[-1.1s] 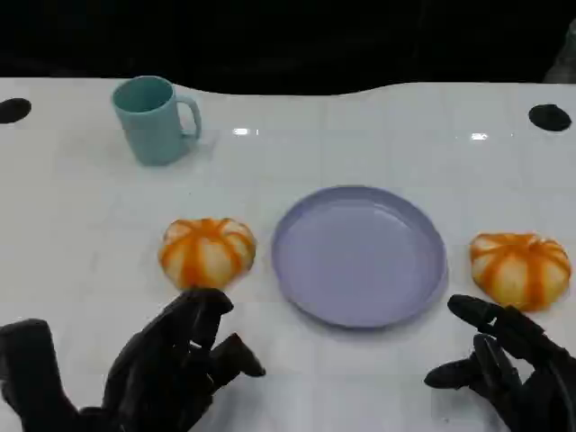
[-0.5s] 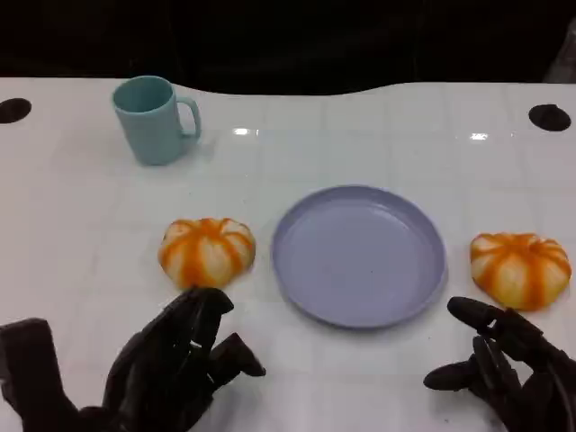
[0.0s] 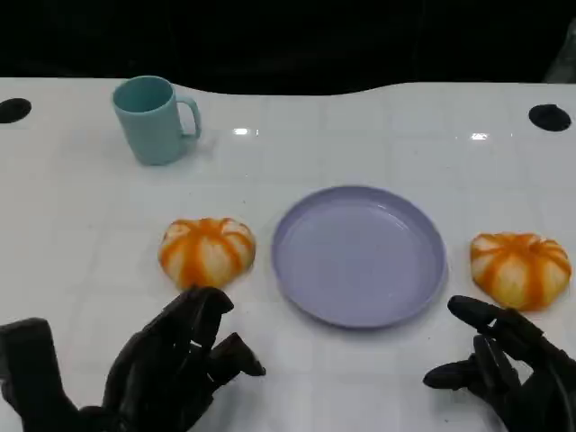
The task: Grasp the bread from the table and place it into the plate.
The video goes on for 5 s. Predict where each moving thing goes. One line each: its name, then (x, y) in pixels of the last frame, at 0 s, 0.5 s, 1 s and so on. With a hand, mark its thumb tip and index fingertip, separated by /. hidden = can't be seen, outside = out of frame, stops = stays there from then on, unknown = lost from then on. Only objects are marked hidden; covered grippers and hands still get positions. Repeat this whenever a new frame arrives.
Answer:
left robot hand: (262, 372)/(229, 307) (262, 372)/(229, 307) (262, 371)/(229, 306) (255, 356)/(232, 293) (244, 329)/(237, 252) (233, 302)/(242, 212) (221, 275)/(247, 172) (207, 292)/(237, 197) (209, 291)/(235, 205) (217, 286)/(241, 216) (217, 281)/(234, 219)
right robot hand: (426, 380)/(451, 302) (426, 381)/(451, 302) (427, 382)/(450, 303) (423, 378)/(447, 300) (421, 377)/(445, 298) (418, 376)/(443, 297) stops

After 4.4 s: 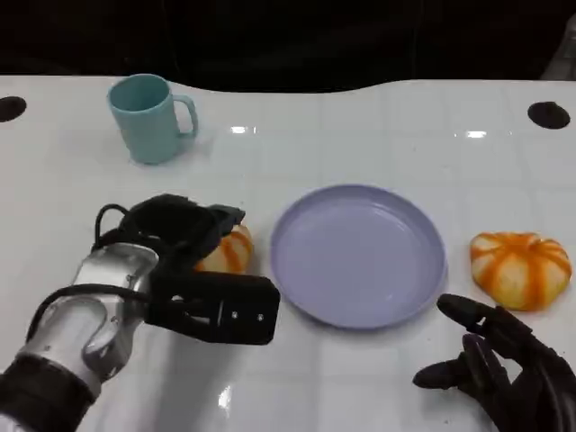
orange-striped round bread: (207, 254) (209, 253) (211, 252) (226, 206) (283, 172) (345, 184) (352, 212) (358, 240) (362, 274) (368, 288) (368, 288)
left robot hand: (217, 287)/(242, 215) (217, 282)/(235, 219) (218, 277)/(229, 222) (233, 234)/(236, 181) (285, 205)/(295, 146) (343, 215)/(363, 158) (341, 233)/(369, 175) (339, 251)/(374, 192) (317, 232)/(351, 167) (282, 238)/(295, 170) (271, 291)/(252, 221)

